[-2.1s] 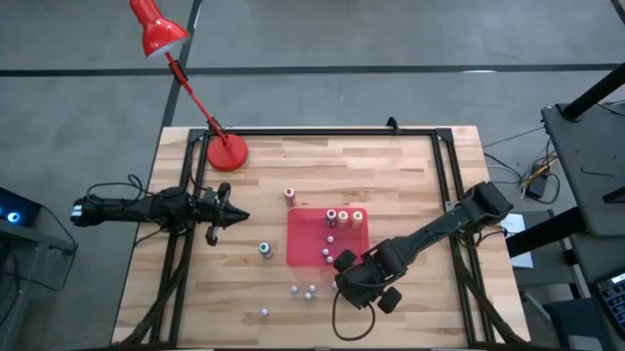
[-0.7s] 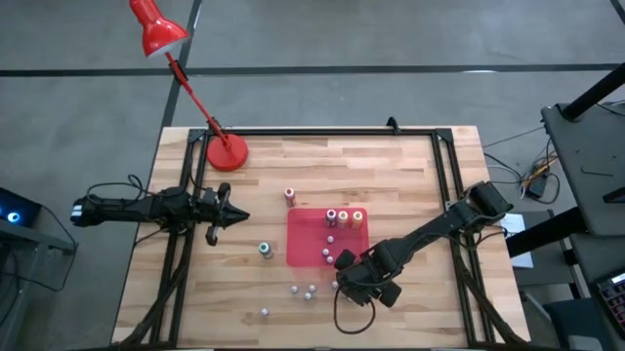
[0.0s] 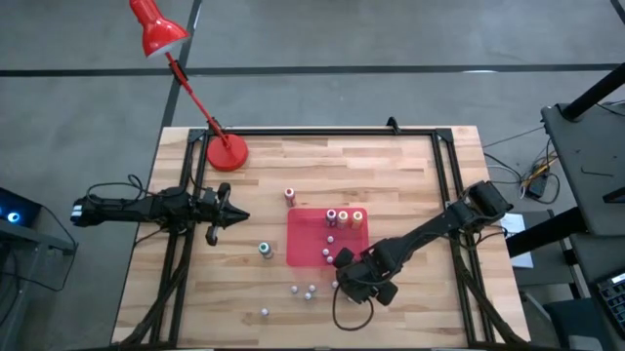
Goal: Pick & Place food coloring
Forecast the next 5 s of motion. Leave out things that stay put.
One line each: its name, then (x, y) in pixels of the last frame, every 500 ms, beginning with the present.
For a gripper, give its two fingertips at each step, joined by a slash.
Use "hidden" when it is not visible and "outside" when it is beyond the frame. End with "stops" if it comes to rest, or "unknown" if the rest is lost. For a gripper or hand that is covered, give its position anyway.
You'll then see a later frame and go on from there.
robot's right gripper: (361, 289)/(350, 281) (358, 290)/(348, 281) (357, 292)/(347, 283) (359, 290)/(351, 283) (358, 290)/(352, 285) (356, 289)/(353, 286) (358, 284)/(355, 281) (349, 261)/(346, 258) (343, 256)/(340, 254) (337, 253)/(334, 251) (334, 252)/(332, 250)

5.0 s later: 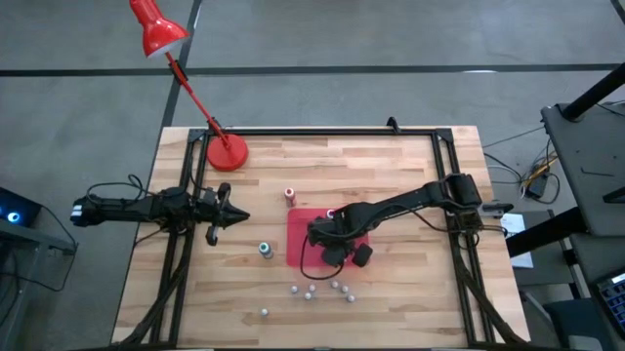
robot's right gripper: (334, 252)/(332, 250) (336, 251)/(333, 250) (335, 253)/(332, 251) (335, 252)/(333, 250) (336, 253)/(330, 248) (337, 251)/(329, 245) (348, 275)/(342, 267) (352, 296)/(348, 285) (351, 298)/(350, 285) (354, 306)/(354, 293) (352, 313)/(351, 301)

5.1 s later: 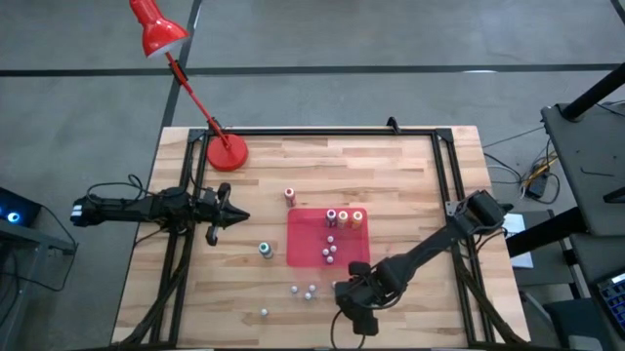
robot's right gripper: (352, 312)/(351, 300) (351, 313)/(349, 300) (355, 308)/(352, 295) (354, 302)/(352, 290) (351, 304)/(349, 292) (351, 306)/(349, 294) (350, 307)/(347, 296) (348, 305)/(347, 298) (349, 303)/(348, 299) (357, 301)/(356, 298) (357, 282)/(356, 279)

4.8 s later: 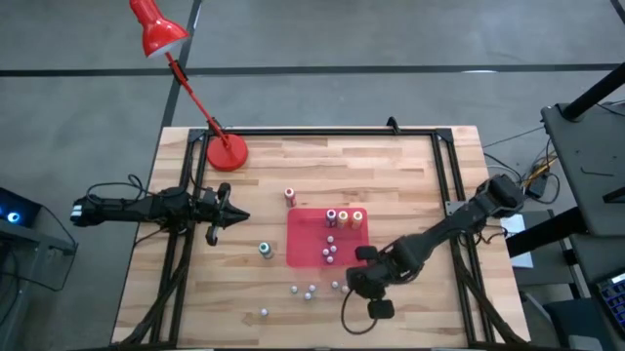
robot's right gripper: (361, 293)/(360, 290) (348, 263)/(347, 260) (343, 254)/(342, 252) (338, 257)/(337, 254) (336, 258)/(335, 255) (337, 259)/(336, 256) (336, 259)/(335, 256) (336, 261)/(334, 255) (337, 264)/(336, 258) (345, 284)/(341, 276) (346, 298)/(342, 286)

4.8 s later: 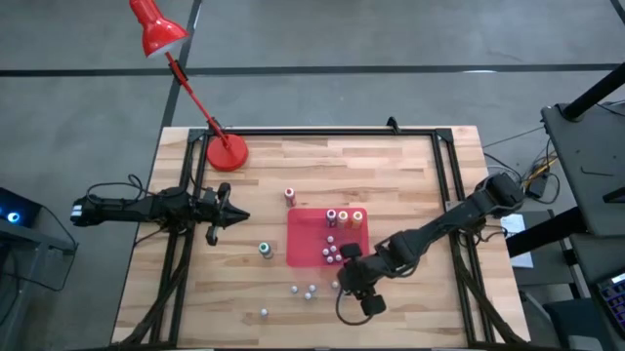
robot's right gripper: (346, 295)/(342, 284) (346, 299)/(343, 286) (347, 297)/(344, 285) (342, 297)/(340, 285) (343, 294)/(341, 286) (343, 291)/(342, 288) (350, 263)/(350, 259) (345, 245)/(344, 241) (341, 245)/(340, 241) stops

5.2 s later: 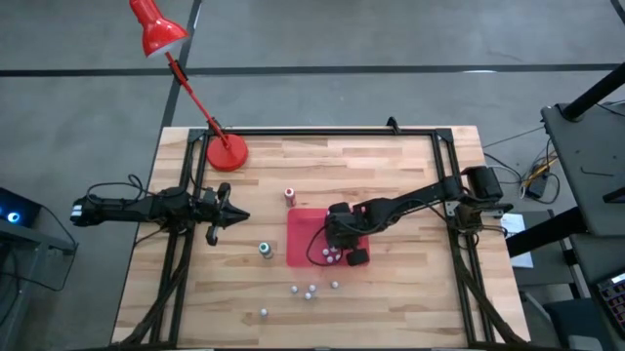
robot's right gripper: (336, 242)/(335, 239) (336, 243)/(334, 238) (337, 244)/(334, 237) (337, 243)/(335, 235) (338, 245)/(336, 237) (345, 273)/(341, 263) (342, 292)/(336, 279) (340, 293)/(334, 282) (338, 294)/(332, 283) (337, 292)/(331, 282) (334, 289)/(332, 284)

